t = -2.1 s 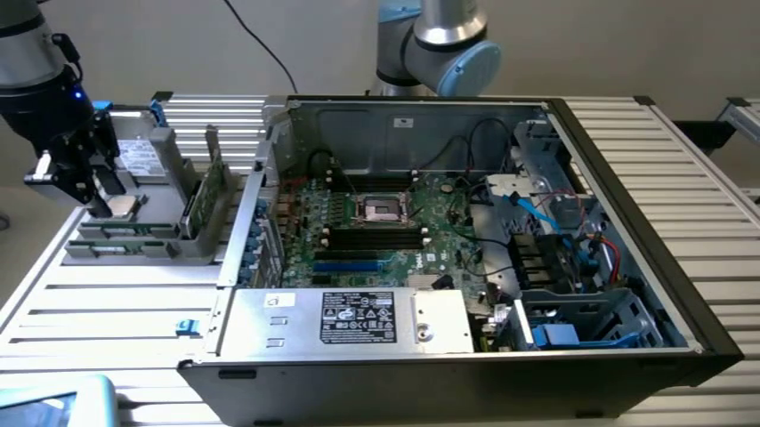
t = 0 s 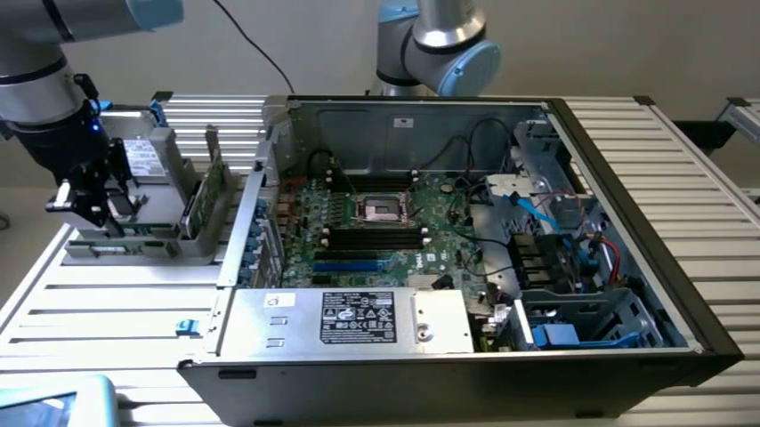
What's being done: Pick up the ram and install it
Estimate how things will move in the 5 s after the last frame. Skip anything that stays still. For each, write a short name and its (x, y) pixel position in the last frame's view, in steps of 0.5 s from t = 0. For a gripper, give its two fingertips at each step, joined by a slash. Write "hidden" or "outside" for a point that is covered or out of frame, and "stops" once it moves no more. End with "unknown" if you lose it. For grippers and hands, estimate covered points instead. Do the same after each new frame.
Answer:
gripper: (127, 215)/(116, 236) (127, 215)/(116, 236) (130, 219)/(119, 240) (132, 224)/(121, 245) (134, 228)/(124, 249) (137, 231)/(126, 252) (137, 232)/(126, 253) (138, 234)/(127, 255) (138, 235)/(128, 256) (138, 237)/(128, 256) (135, 243)/(132, 251)

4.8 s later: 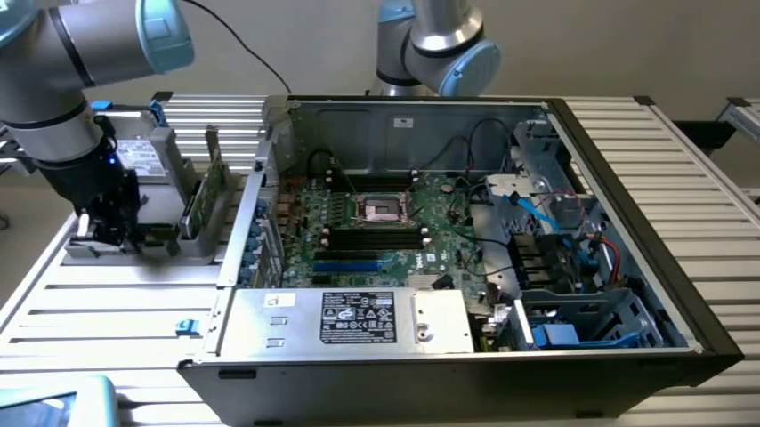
green RAM stick: (121, 250) (120, 247) (117, 241) (111, 232) (102, 220) (92, 208) (82, 196) (72, 184) (63, 171) (58, 156) (52, 140)
gripper: (136, 242)/(131, 252) (134, 245)/(133, 247) (132, 240)/(132, 242) (127, 232)/(126, 233) (118, 221)/(118, 223) (110, 209)/(109, 211) (101, 197)/(100, 199) (92, 184)/(91, 186) (83, 170)/(82, 172) (75, 155)/(73, 157) (70, 139)/(69, 140)

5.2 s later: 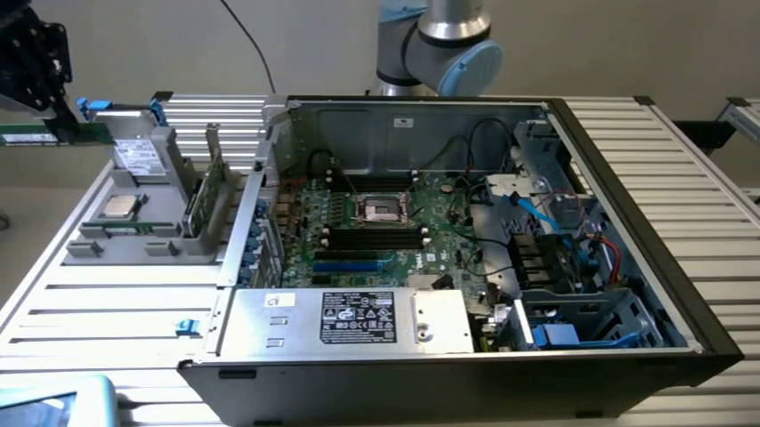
green RAM stick: (50, 134) (46, 116) (50, 101) (58, 87) (78, 85) (97, 83) (116, 83) (136, 86) (156, 88) (179, 89) (204, 90)
gripper: (70, 132)/(68, 134) (69, 114)/(67, 116) (70, 96)/(68, 97) (81, 84)/(80, 86) (101, 81)/(99, 82) (124, 79)/(122, 81) (145, 79)/(144, 81) (164, 81)/(163, 83) (185, 85)/(184, 87) (208, 87)/(207, 89) (233, 88)/(232, 89)

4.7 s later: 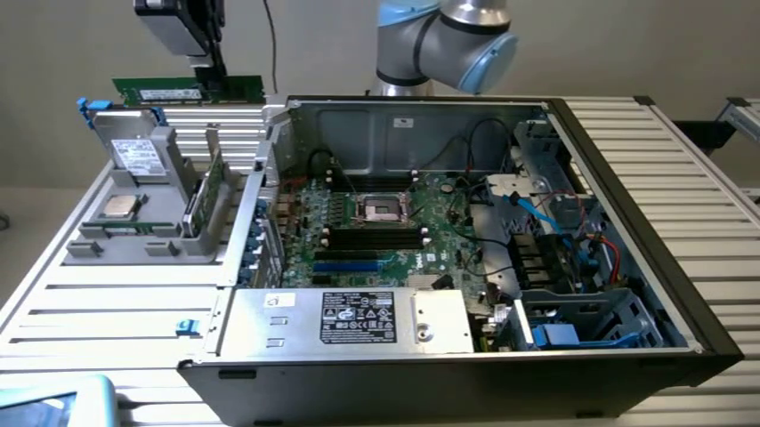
green RAM stick: (189, 90) (214, 90) (237, 90) (258, 90) (277, 89) (293, 88) (309, 87) (321, 86) (332, 86) (343, 87) (353, 87)
gripper: (218, 88)/(217, 89) (243, 88)/(242, 89) (266, 88)/(266, 89) (287, 88)/(286, 90) (304, 87)/(303, 88) (318, 85)/(318, 86) (333, 84)/(333, 85) (345, 83)/(345, 84) (357, 83)/(357, 84) (366, 84)/(366, 85) (375, 85)/(376, 87)

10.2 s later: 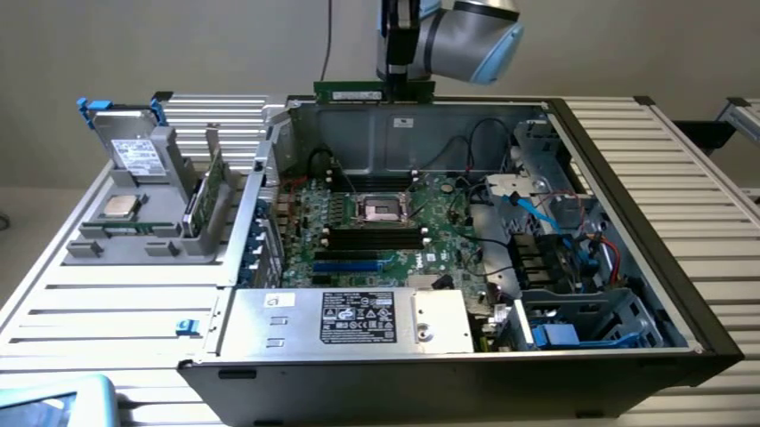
green RAM stick: (374, 93) (374, 99) (374, 103) (374, 104) (374, 109) (374, 114) (374, 121) (374, 127) (374, 133) (374, 138) (375, 143)
gripper: (395, 90)/(395, 92) (395, 97)/(395, 99) (394, 102)/(395, 103) (394, 102)/(394, 104) (394, 105)/(394, 107) (394, 112)/(394, 114) (393, 119)/(393, 121) (393, 125)/(393, 126) (393, 130)/(393, 132) (393, 135)/(393, 137) (393, 140)/(393, 142)

